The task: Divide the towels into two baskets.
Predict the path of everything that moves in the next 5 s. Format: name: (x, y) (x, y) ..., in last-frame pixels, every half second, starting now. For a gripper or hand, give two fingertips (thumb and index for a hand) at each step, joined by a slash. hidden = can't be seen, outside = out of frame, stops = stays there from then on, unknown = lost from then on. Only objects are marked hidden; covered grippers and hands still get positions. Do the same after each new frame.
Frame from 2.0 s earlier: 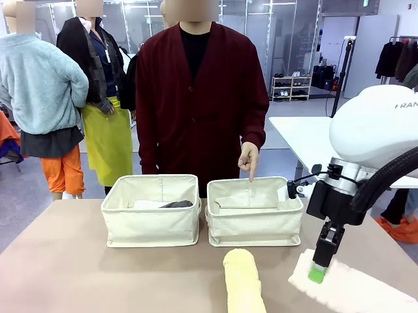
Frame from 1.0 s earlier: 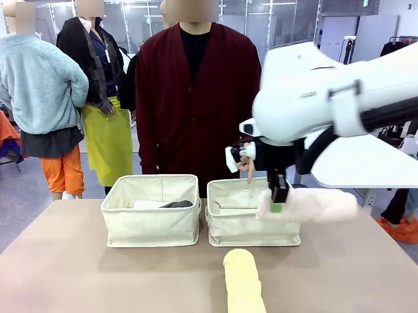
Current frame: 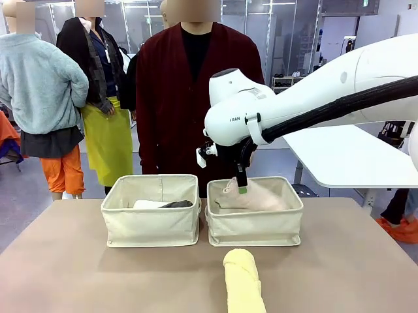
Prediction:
rolled pale pink towel: (255, 199) (247, 212) stops
person's hand: outside outside outside outside outside outside outside (238, 181)/(244, 192) (251, 165)/(251, 171) (250, 167)/(258, 182) (249, 166)/(259, 186)
robot's right gripper: (240, 176)/(243, 190) (241, 174)/(244, 190) (240, 174)/(243, 190) (240, 174)/(243, 190) (264, 171)/(266, 188) (318, 193)/(320, 203) (379, 212)/(386, 207) outside outside stops

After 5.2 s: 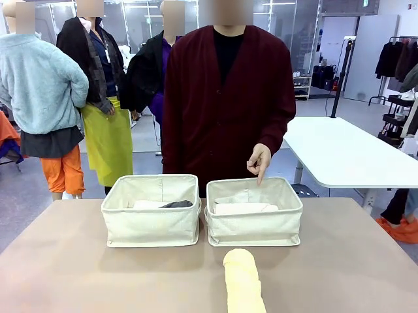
rolled yellow towel: (244, 289) (244, 289) (244, 289) (244, 289) (244, 289) (244, 289) (249, 283) (255, 277) (268, 268) (290, 256) (289, 253)
person's hand: (248, 166)/(258, 185) (242, 166)/(254, 186) (236, 165)/(248, 185) (234, 163)/(246, 183) stops
robot's right gripper: outside (370, 236)/(365, 213) (319, 247)/(302, 227) (282, 265)/(258, 250) (269, 276)/(243, 262) (258, 282)/(233, 267) (251, 288)/(233, 279) (246, 278)/(236, 274) (260, 252)/(251, 251) (275, 242)/(272, 248) (263, 244)/(264, 253)

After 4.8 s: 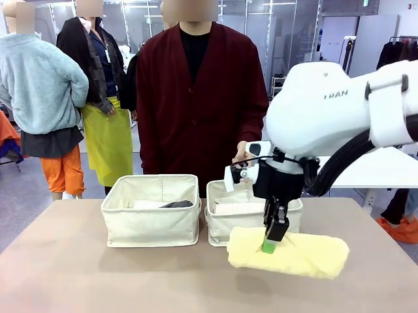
rolled yellow towel: (288, 252) (289, 254) (277, 229) (265, 204) (254, 192) (245, 194) (242, 200) stops
person's hand: (233, 162)/(246, 183) (233, 164)/(245, 183) (232, 166)/(243, 184) (231, 168)/(240, 184) outside outside (223, 183)/(229, 192) (226, 183)/(231, 193) (229, 184)/(234, 194) (231, 185)/(236, 194) (232, 185)/(237, 194)
robot's right gripper: (265, 243)/(265, 252) (266, 244)/(267, 253) (253, 199)/(254, 208) (243, 183)/(245, 191) (241, 178)/(245, 193) (241, 172)/(245, 192) (240, 172)/(244, 192) (240, 172)/(244, 192) (248, 175)/(251, 194) (291, 179)/(293, 200) (340, 199)/(342, 211)

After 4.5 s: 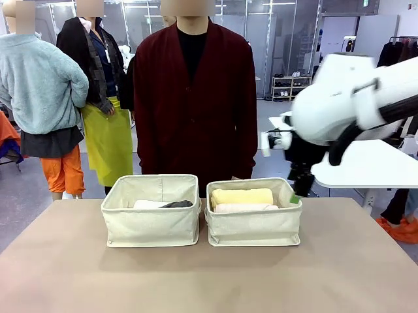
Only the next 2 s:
robot's right gripper: (291, 179)/(293, 200) (340, 199)/(342, 211) (417, 203)/outside outside outside

